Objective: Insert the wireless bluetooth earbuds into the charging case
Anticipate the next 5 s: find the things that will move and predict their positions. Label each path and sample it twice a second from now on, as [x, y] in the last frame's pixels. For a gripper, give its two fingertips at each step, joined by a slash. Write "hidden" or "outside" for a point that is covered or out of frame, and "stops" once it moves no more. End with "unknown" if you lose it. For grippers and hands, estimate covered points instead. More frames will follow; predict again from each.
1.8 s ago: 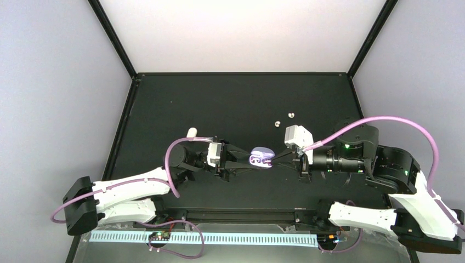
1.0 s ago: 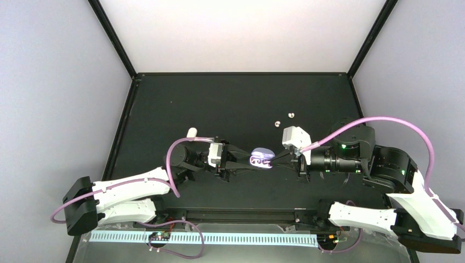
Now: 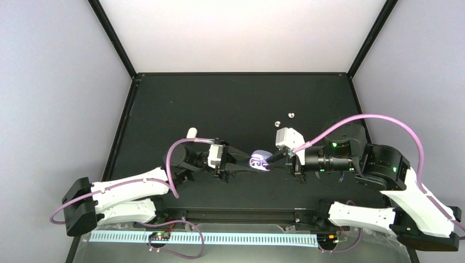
purple charging case: [261, 161] [260, 159] [254, 162] [253, 163] [254, 142] [247, 128] [240, 117] stops
left gripper: [259, 160]/[260, 171] [259, 158]/[259, 170] [252, 161]/[252, 173] [252, 161]/[252, 173] [254, 140]/[256, 150] [248, 126]/[248, 134] [242, 114]/[240, 121] [236, 113]/[235, 121] [217, 110]/[220, 120] [193, 126]/[203, 128] [187, 135]/[200, 133]
right gripper: [266, 161]/[267, 168] [282, 142]/[279, 164] [273, 120]/[260, 136] [265, 132]/[257, 151] [291, 123]/[273, 138] [282, 136]/[269, 145] [276, 147]/[266, 149] [281, 142]/[271, 142] [279, 144]/[269, 144] stops

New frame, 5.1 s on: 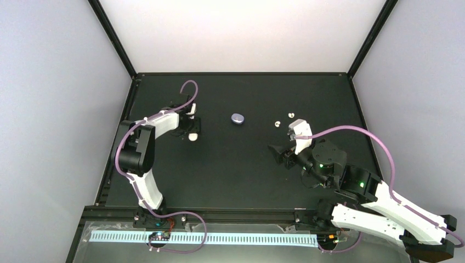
white charging case: [193, 134] [203, 136] [209, 137] [209, 137] [209, 137] [209, 137] [209, 137] [209, 137] [215, 139] [239, 139] [256, 145]
left gripper: [187, 136]/[200, 134] [198, 138]/[212, 139] [200, 136]/[213, 140] [188, 128]/[196, 135] [178, 122]/[180, 132] [175, 124]/[177, 135] [173, 125]/[175, 136] [173, 126]/[175, 137] [176, 127]/[177, 139] [201, 134]/[199, 142] [240, 141]/[238, 147]
right gripper: [278, 145]/[267, 145] [276, 146]/[266, 146] [262, 145]/[255, 147] [227, 141]/[228, 149] [195, 136]/[203, 149] [196, 133]/[204, 145] [197, 132]/[204, 143] [198, 132]/[205, 144] [205, 135]/[211, 146] [240, 135]/[237, 146] [259, 141]/[254, 152]

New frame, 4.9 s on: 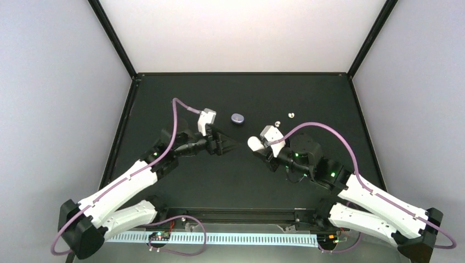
white charging case: [256, 145] [256, 147] [258, 145] [258, 145] [254, 145] [236, 149] [231, 155] [228, 155] [226, 154] [217, 156] [220, 160]
left gripper: [238, 141]/[236, 147] [256, 140]/[251, 145] [256, 142]/[257, 149] [256, 143]/[258, 149] [252, 144]/[253, 150] [234, 146]/[235, 155] [228, 152]/[230, 162] [226, 153]/[227, 162] [225, 153]/[225, 163] [216, 154]/[217, 163] [218, 157]/[219, 167]
right gripper: [259, 141]/[254, 152] [260, 143]/[254, 153] [261, 142]/[255, 153] [261, 140]/[253, 155] [260, 137]/[250, 156] [257, 130]/[245, 156] [245, 136]/[238, 162] [246, 132]/[236, 155] [248, 126]/[235, 147] [250, 121]/[237, 143] [237, 135]/[229, 163]

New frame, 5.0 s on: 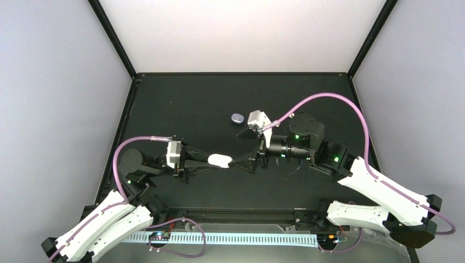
white charging case: [220, 161] [220, 160] [220, 160] [220, 159] [221, 156] [221, 153] [224, 151] stops
left gripper: [218, 158]/[219, 167] [218, 158]/[219, 167] [218, 157]/[219, 166] [219, 155]/[220, 165] [220, 153]/[221, 163] [220, 150]/[222, 162] [222, 146]/[225, 160] [226, 147]/[228, 157] stops
right gripper: [236, 136]/[228, 164] [240, 127]/[229, 154] [238, 128]/[228, 153] [231, 140]/[226, 163] [229, 145]/[226, 163] [230, 147]/[226, 161] [231, 146]/[228, 158] [234, 146]/[232, 157] [235, 142]/[234, 158] [236, 137]/[233, 157] [238, 133]/[233, 154]

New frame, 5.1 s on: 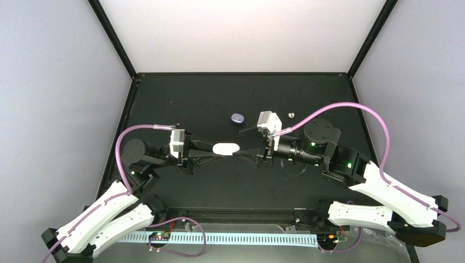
right gripper: [239, 131]/[232, 153] [234, 142]/[231, 154] [232, 145]/[230, 154] [232, 144]/[231, 154] [233, 144]/[232, 154] stops

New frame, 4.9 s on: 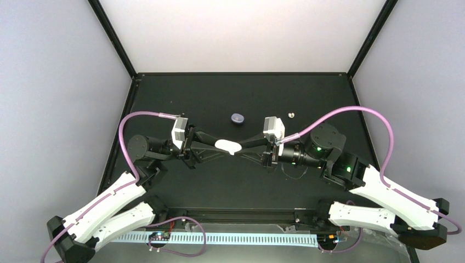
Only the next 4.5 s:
white charging case: [228, 147] [229, 146] [230, 147] [229, 148] [228, 148] [228, 149] [228, 149] [228, 150] [226, 154] [223, 159]
left gripper: [227, 143]/[228, 153] [227, 142]/[230, 153] [228, 143]/[229, 153] [228, 145]/[229, 154] [227, 145]/[228, 155] [227, 146]/[228, 155] [227, 147]/[228, 157] [227, 149]/[228, 159] [224, 152]/[225, 163] [220, 157]/[221, 167]
right gripper: [236, 143]/[234, 153] [237, 142]/[235, 153] [238, 140]/[235, 154] [239, 133]/[234, 155] [239, 131]/[233, 154] [241, 130]/[234, 152] [243, 126]/[235, 148] [246, 123]/[236, 143] [259, 119]/[252, 136] [276, 115]/[273, 127]

